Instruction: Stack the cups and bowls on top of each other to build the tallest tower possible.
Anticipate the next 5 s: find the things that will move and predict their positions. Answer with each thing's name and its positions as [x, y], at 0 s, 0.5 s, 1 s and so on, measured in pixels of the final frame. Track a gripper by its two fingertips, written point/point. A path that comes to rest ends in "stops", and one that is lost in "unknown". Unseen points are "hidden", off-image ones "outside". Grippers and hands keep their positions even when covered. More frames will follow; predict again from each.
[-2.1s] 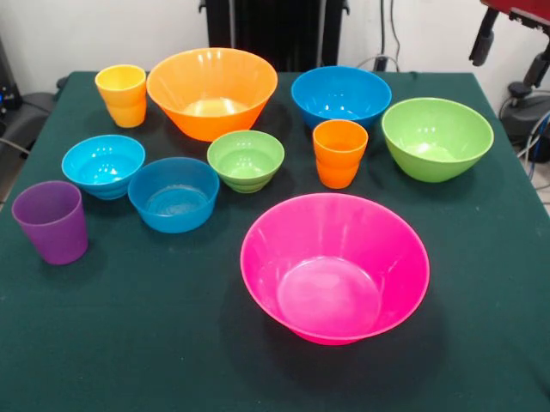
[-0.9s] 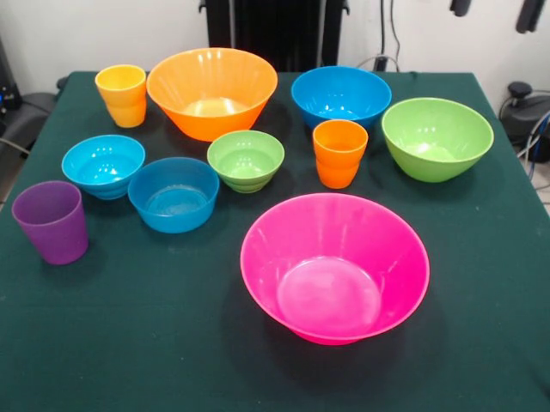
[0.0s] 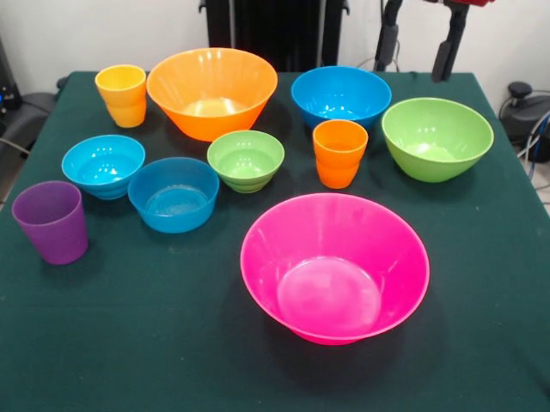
gripper: [434, 79]/[392, 66] [428, 98]/[388, 86] [419, 106]/[382, 95] [412, 111]/[380, 100] [409, 114]/[378, 104] [395, 117]/[365, 107] [365, 119]/[337, 108] [372, 116]/[344, 106] [402, 119]/[373, 111] [419, 115]/[389, 109] [403, 88]/[375, 82]

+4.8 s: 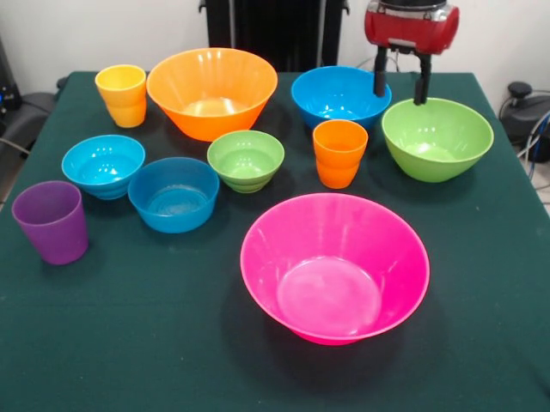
large green bowl: [437, 139] [437, 139] [437, 139] [433, 141] [427, 142] stops
gripper: [417, 105]/[387, 99] [392, 90]/[364, 84] [401, 98]/[373, 91] [391, 131]/[366, 123] [365, 134]/[340, 124] [353, 127]/[327, 117] [359, 116]/[333, 105] [363, 111]/[337, 100] [367, 122]/[340, 111] [371, 138]/[343, 127] [370, 150]/[343, 138]

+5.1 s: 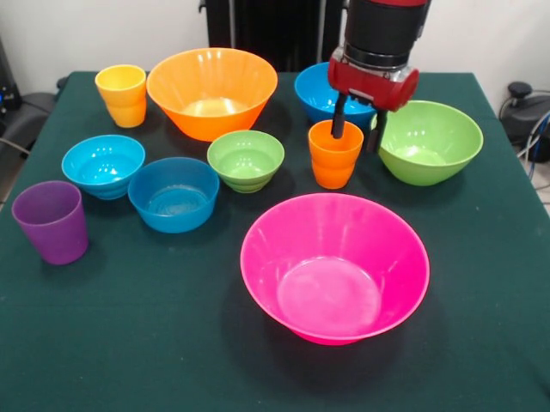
orange cup: [335, 154] [335, 154] [335, 154] [335, 154] [335, 154] [335, 154] [336, 154] [335, 157] [339, 156] [341, 137] [345, 125]
gripper: [369, 152]/[343, 140] [365, 161]/[340, 149] [363, 171]/[339, 160] [364, 171]/[339, 160] [364, 171]/[339, 160] [366, 172]/[341, 161] [368, 172]/[345, 162] [357, 166]/[357, 166] [361, 164]/[361, 164] [364, 147]/[364, 147] [370, 133]/[370, 133]

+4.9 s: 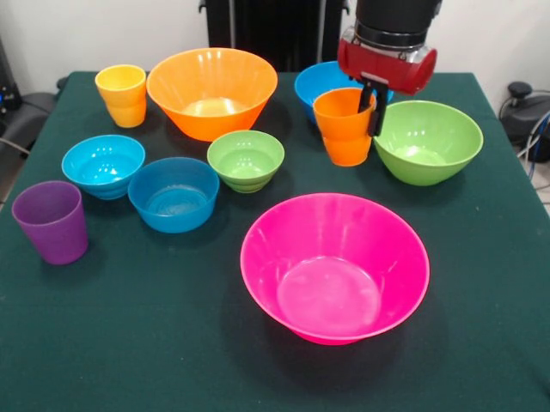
orange cup: [345, 126] [348, 120] [353, 112] [358, 100] [362, 86] [370, 93] [370, 122] [361, 153] [350, 183] [353, 200] [355, 210]
gripper: [368, 136]/[368, 136] [374, 125]/[374, 125] [381, 123]/[381, 123] [388, 108]/[388, 108] [397, 92]/[397, 92] [410, 92]/[410, 92] [410, 130]/[410, 130] [396, 168]/[396, 168] [379, 199]/[379, 199] [384, 220]/[384, 220] [384, 225]/[384, 225]

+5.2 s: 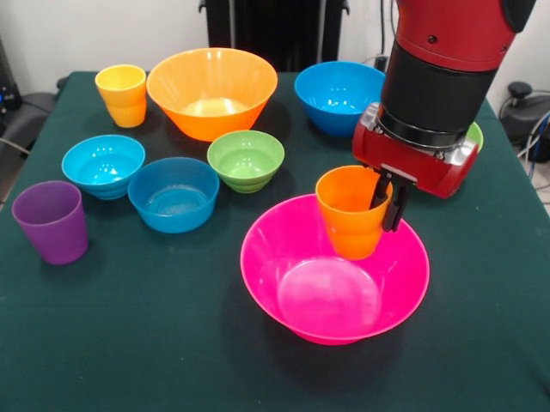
orange cup: [354, 212] [357, 221] [357, 243] [345, 257] [334, 249] [333, 245] [341, 241] [349, 240] [349, 240] [327, 242] [327, 244]
gripper: [383, 229]/[383, 229] [389, 241]/[389, 241] [390, 266]/[390, 266] [375, 276]/[375, 276] [362, 268]/[362, 268] [363, 264]/[363, 264] [369, 260]/[369, 260] [384, 259]/[384, 259] [377, 260]/[377, 260] [350, 262]/[350, 262] [355, 262]/[355, 262]

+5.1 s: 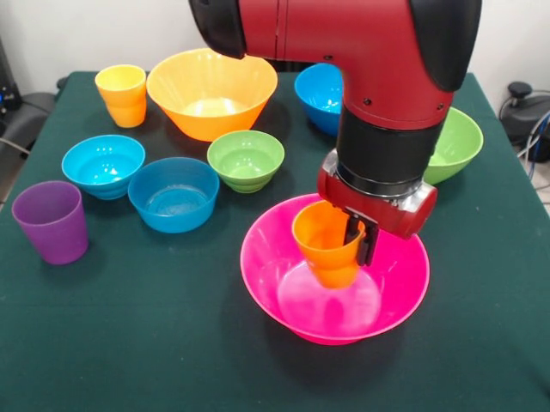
orange cup: [329, 244] [340, 252] [348, 260] [349, 262] [345, 259] [336, 252] [336, 249] [331, 248] [309, 245] [292, 245] [309, 255]
gripper: [357, 263]/[357, 263] [368, 270]/[368, 270] [376, 278]/[376, 278] [377, 280]/[377, 280] [374, 277]/[374, 277] [366, 270]/[366, 270] [367, 267]/[367, 267] [364, 266]/[364, 266] [336, 262]/[336, 262] [318, 263]/[318, 263] [335, 271]/[335, 271]

